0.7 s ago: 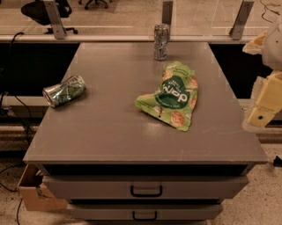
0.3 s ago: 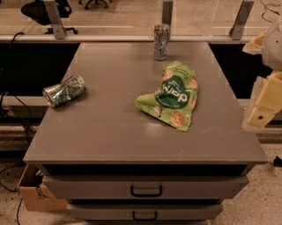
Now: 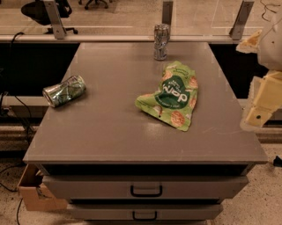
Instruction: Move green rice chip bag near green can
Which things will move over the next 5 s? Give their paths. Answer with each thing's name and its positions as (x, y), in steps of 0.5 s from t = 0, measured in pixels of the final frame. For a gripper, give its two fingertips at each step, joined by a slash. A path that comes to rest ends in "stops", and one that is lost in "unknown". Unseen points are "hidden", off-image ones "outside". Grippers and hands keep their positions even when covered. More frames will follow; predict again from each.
green rice chip bag: (171, 97) (171, 97) (171, 97) (171, 97) (171, 97) (171, 97) (171, 97) (174, 98) (174, 96) (171, 91) (153, 87)
robot gripper with yellow fingers: (237, 49)/(246, 129) (202, 45)/(232, 115) (181, 48)/(226, 107) (171, 51)/(224, 103) (162, 58)/(219, 100) (153, 70)/(213, 97) (154, 82)/(203, 98) (164, 87)/(194, 96) (168, 87)/(187, 93) (169, 81)/(182, 87) (152, 74)/(165, 82)

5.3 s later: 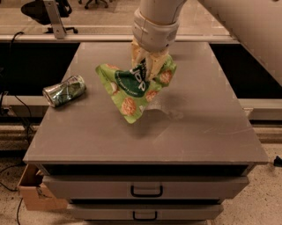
green rice chip bag: (136, 85) (122, 89) (117, 89) (111, 87) (105, 87) (103, 89) (101, 90) stops
robot gripper with yellow fingers: (136, 72)/(148, 80) (121, 75)/(134, 83) (114, 76)/(128, 84) (107, 74)/(121, 82) (101, 75)/(115, 82) (99, 78)/(113, 84) (97, 79)/(111, 84) (95, 79)/(112, 84) (91, 79)/(116, 85) (90, 67)/(128, 84) (88, 55)/(139, 83)

